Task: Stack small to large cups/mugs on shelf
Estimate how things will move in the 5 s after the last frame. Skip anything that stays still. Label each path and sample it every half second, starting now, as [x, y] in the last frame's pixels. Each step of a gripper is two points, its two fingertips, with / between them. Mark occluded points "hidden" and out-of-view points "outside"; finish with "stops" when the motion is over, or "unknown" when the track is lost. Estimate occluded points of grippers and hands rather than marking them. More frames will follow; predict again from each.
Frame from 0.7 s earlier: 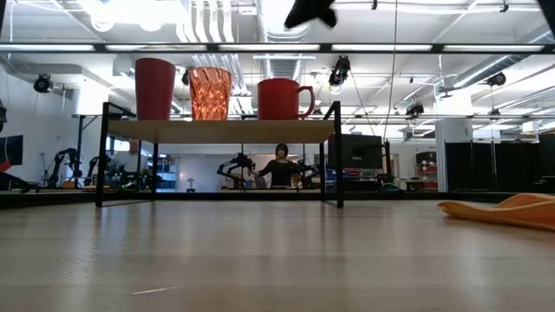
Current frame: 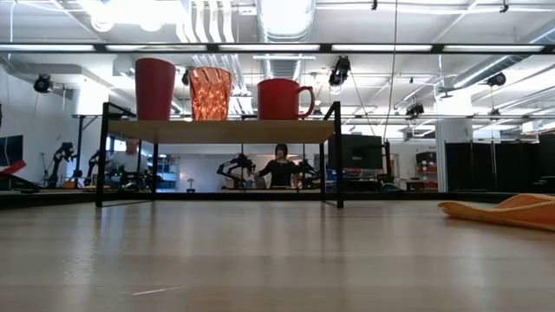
robot's left gripper: outside outside outside outside outside [116, 10]/outside [119, 23]/[111, 14] stops
robot's right gripper: outside outside [395, 2]/[395, 2] [407, 27]/[407, 27] outside [450, 9]/[450, 9] [448, 21]/[448, 21] [442, 47]/[442, 47] [459, 41]/[459, 41] [457, 45]/[457, 45] [457, 46]/[457, 46]

